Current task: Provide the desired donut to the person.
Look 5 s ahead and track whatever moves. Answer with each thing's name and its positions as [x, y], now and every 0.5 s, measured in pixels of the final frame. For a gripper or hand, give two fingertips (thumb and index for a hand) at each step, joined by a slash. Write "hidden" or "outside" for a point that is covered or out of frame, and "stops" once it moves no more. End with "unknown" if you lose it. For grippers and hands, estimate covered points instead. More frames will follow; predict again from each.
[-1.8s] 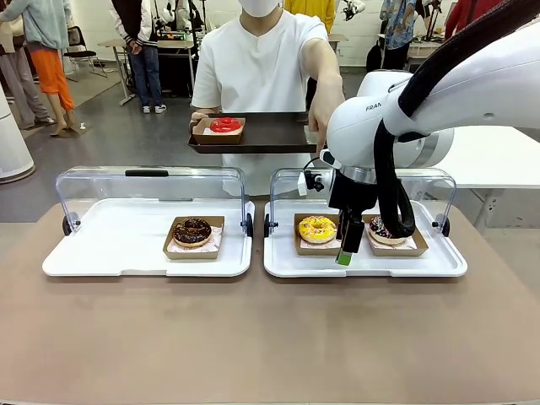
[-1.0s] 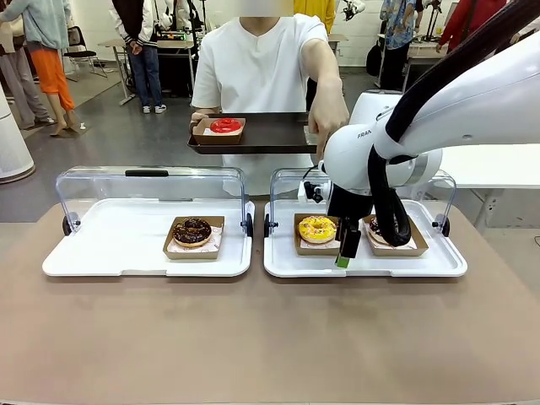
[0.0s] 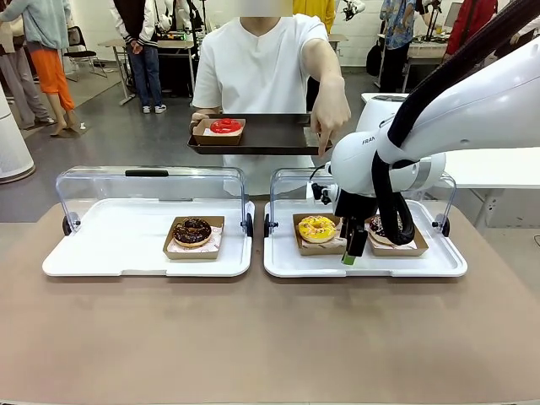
hand on the right: [315, 130]/[321, 156] [312, 128]/[319, 147] [316, 125]/[324, 144] [320, 123]/[329, 143] [318, 125]/[326, 143] [316, 127]/[322, 143] stops
robot's right gripper: [344, 239]/[346, 263] [340, 237]/[342, 262] [338, 236]/[341, 261] [338, 238]/[342, 263] [341, 238]/[346, 264] [341, 245]/[345, 265] [342, 255]/[343, 259] [342, 257]/[342, 258] [339, 255]/[339, 256] [343, 256]/[343, 256] [342, 243]/[342, 244]

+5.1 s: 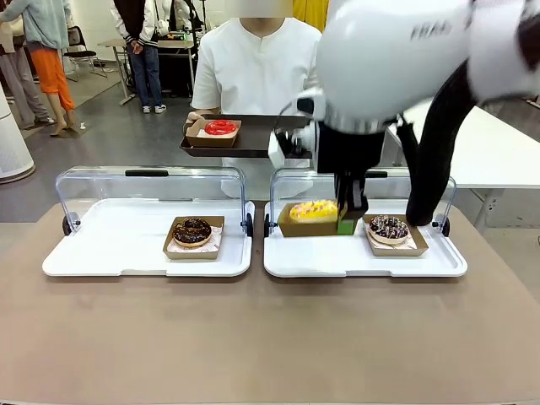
yellow sprinkled donut in paper box: [317, 219] [320, 179] [318, 179] [316, 179] [316, 179] [315, 171] [310, 136] [306, 131] [302, 143] [299, 153] [301, 155]
black serving tray: [253, 136] [255, 133] [255, 143] [255, 153] stops
red glazed donut in paper box: [213, 132] [213, 130] [209, 140] [204, 150] stops
hand on the left: [202, 118]/[186, 130] [202, 116]/[186, 127] [197, 123]/[180, 135] [193, 130]/[174, 143] [192, 133]/[172, 146] [193, 133]/[173, 146] [193, 133]/[173, 146] stops
hand on the right: [311, 126]/[320, 142] [314, 123]/[322, 138] [319, 128]/[328, 145] [324, 134]/[333, 151] [326, 136]/[336, 154] [327, 136]/[337, 154] stops
robot's right gripper: [343, 234]/[343, 235] [348, 187]/[348, 188] [345, 187]/[345, 188] [344, 188]/[345, 188] [344, 188]/[345, 188] [342, 183]/[342, 183] [334, 140]/[334, 140] [329, 135]/[329, 135] [324, 150]/[325, 150] [319, 157]/[320, 160] [316, 148]/[321, 160]

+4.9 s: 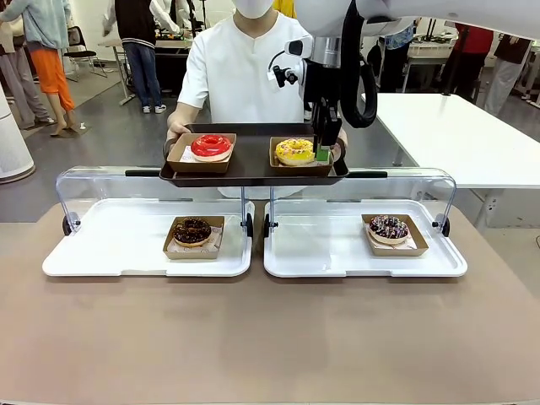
yellow sprinkled donut in paper box: [301, 155] [300, 155] [298, 154] [297, 154] [300, 150] [306, 134] [341, 127] [377, 111] [411, 102] [422, 105] [441, 122]
black serving tray: [255, 154] [254, 154] [253, 154] [252, 153] [256, 149] [269, 137] [296, 129] [344, 120] [390, 114] [416, 115] [442, 132]
red glazed donut in paper box: [202, 153] [201, 153] [200, 152] [199, 150] [206, 147] [220, 135] [254, 129] [318, 122] [384, 118] [424, 122] [455, 140]
hand on the left: [190, 132]/[170, 143] [189, 132]/[169, 143] [188, 131]/[168, 143] [187, 130]/[166, 142] [193, 128]/[173, 140] [202, 120]/[189, 135] [229, 118]/[224, 135] [284, 116]/[292, 131] [350, 118]/[364, 130] [398, 124]/[411, 132] [439, 142]/[449, 150]
hand on the right: [331, 138]/[336, 155] [330, 138]/[335, 154] [327, 135]/[334, 152] [325, 133]/[333, 150] [321, 128]/[332, 144] [324, 116]/[338, 129] [332, 106]/[348, 117] [359, 98]/[370, 106] [373, 93]/[384, 93] [376, 97]/[386, 96] [398, 112]/[409, 113]
robot's right gripper: [317, 150]/[321, 161] [315, 142]/[323, 159] [318, 141]/[325, 158] [319, 142]/[327, 159] [319, 142]/[327, 159] [319, 142]/[327, 159] [319, 142]/[327, 159] [341, 129]/[350, 147] [434, 127]/[449, 149] [468, 134]/[485, 159] [489, 167]/[507, 186]

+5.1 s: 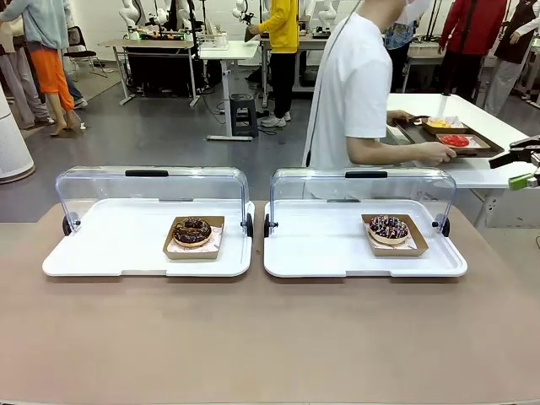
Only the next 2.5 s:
yellow sprinkled donut in paper box: [445, 126] [455, 131] stops
black serving tray: [447, 137] [457, 143] [461, 144] stops
red glazed donut in paper box: [462, 144] [471, 151] stops
hand on the left: [447, 147]/[456, 154] [465, 156]/[475, 166] stops
hand on the right: [403, 116]/[414, 117] [419, 123]/[429, 117] [423, 125]/[433, 118] stops

